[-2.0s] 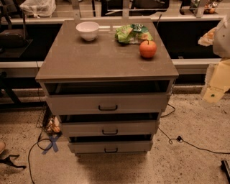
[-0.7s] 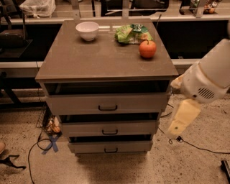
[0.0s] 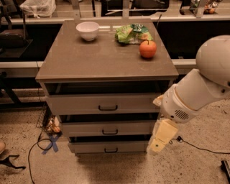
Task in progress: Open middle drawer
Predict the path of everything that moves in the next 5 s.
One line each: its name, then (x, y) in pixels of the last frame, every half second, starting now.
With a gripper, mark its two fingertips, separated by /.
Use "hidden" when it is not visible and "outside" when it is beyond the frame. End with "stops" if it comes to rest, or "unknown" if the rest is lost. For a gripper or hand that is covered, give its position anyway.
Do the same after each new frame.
robot gripper: (153, 102)/(152, 153) (153, 109)/(156, 158) (153, 111)/(157, 160) (152, 112)/(157, 160) (151, 116)/(158, 162) (150, 121)/(158, 165) (149, 125)/(157, 167) (146, 126)/(154, 167) (141, 124)/(149, 164) (138, 123)/(146, 160) (138, 122)/(144, 159)

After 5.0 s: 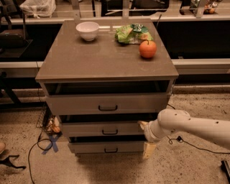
robot gripper: (138, 122)/(144, 159) (136, 119)/(142, 155) (134, 117)/(139, 150) (132, 116)/(136, 146) (132, 118)/(134, 143) (132, 121)/(133, 138) (133, 125)/(134, 134) (133, 125)/(134, 134) (133, 124)/(134, 134) (133, 123)/(135, 138) (133, 120)/(137, 149)

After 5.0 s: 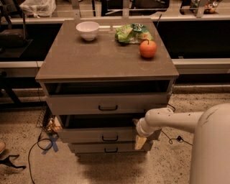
grey drawer with black handle: (109, 129) (109, 129) (109, 129) (109, 130) (109, 132) (109, 133) stops
robot gripper: (133, 120)/(137, 149) (130, 117)/(137, 151) (130, 121)/(135, 148) (130, 125)/(134, 144) (132, 129)/(134, 144) (133, 132)/(135, 144) (134, 133)/(135, 144) (134, 133)/(135, 145) (135, 132)/(139, 155) (134, 127)/(142, 162) (136, 126)/(143, 162)

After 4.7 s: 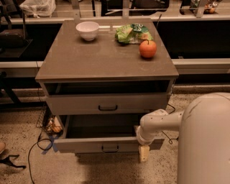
grey drawer with black handle: (109, 134) (109, 134) (109, 135) (109, 135) (109, 135) (109, 138) (109, 140) (109, 142) (109, 143) (109, 145) (109, 146)
robot gripper: (135, 126)/(143, 162) (137, 127)/(144, 163) (138, 129)/(144, 162) (139, 132)/(144, 161) (140, 135)/(143, 159) (141, 140)/(144, 159) (143, 145)/(144, 159) (144, 149)/(145, 160) (145, 151)/(146, 162) (146, 154)/(147, 165) (146, 155)/(147, 166)

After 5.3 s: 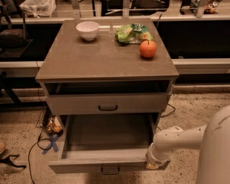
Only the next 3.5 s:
robot gripper: (146, 155)/(147, 166) (147, 152)/(150, 180) (147, 146)/(152, 183) (145, 153)/(149, 181) (145, 158)/(146, 170) (146, 160)/(148, 176) (147, 156)/(152, 183) (152, 152)/(160, 183)

